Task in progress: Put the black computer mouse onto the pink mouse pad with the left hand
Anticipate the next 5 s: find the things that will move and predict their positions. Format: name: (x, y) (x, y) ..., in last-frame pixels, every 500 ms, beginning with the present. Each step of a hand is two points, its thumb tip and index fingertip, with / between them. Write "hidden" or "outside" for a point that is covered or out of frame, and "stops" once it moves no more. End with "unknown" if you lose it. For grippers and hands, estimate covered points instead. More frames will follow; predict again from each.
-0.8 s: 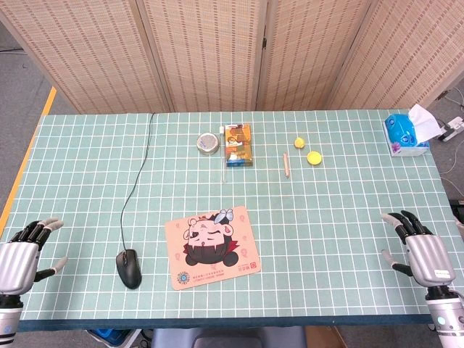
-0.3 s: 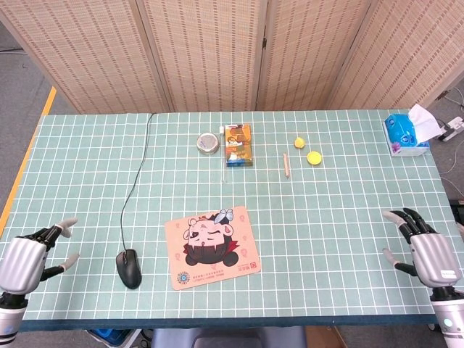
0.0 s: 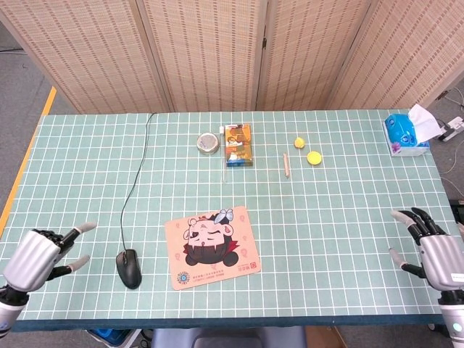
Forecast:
black computer mouse: (128, 269) (128, 269) (128, 269) (128, 269) (128, 269) (128, 269) (128, 269) (125, 270) (127, 273) (142, 267) (166, 262)
left robot hand: (88, 257)/(96, 225) (97, 264)/(113, 240) (105, 270)/(128, 253) (111, 275)/(134, 261) (115, 276)/(137, 262) (117, 276)/(139, 264) (118, 275)/(141, 264) (116, 275)/(138, 266) (119, 276)/(140, 269) (133, 271)/(154, 264) (157, 268)/(179, 261)
right robot hand: (391, 249)/(392, 213) (394, 251)/(396, 214) (397, 254)/(398, 215) (394, 255)/(395, 216) (393, 256)/(394, 217) (392, 255)/(393, 217) (394, 255)/(394, 216) (395, 255)/(396, 216) (396, 255)/(396, 216) (398, 254)/(399, 216) (402, 254)/(404, 215)

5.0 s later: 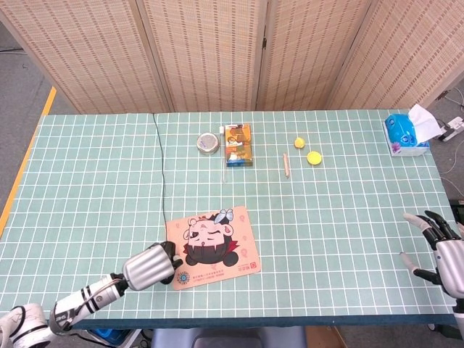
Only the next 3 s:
black computer mouse: (166, 262) (190, 257) (205, 252) (208, 249) stops
left robot hand: (157, 268)/(179, 261) (181, 263)/(204, 257) (197, 260)/(220, 254) (197, 257)/(220, 251) (188, 259)/(199, 241) (118, 251)/(138, 225) (80, 264)/(87, 230)
right robot hand: (402, 254)/(404, 215) (408, 253)/(412, 214) (411, 252)/(416, 213) (411, 253)/(416, 214) (408, 254)/(414, 215) (397, 255)/(397, 217) (401, 254)/(402, 217)

